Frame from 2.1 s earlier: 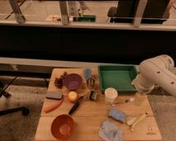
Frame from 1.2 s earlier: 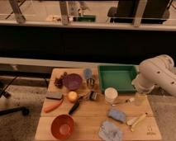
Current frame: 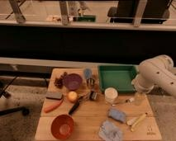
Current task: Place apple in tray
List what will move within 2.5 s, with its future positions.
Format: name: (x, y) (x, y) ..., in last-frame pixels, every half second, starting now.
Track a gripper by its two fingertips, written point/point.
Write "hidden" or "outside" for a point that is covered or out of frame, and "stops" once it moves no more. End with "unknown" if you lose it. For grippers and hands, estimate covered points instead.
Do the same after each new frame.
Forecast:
robot's right gripper: (137, 103)/(132, 83) (131, 105)/(125, 84) (124, 106)/(117, 86) (119, 109)/(110, 88) (116, 109)/(105, 89) (110, 110)/(97, 91)

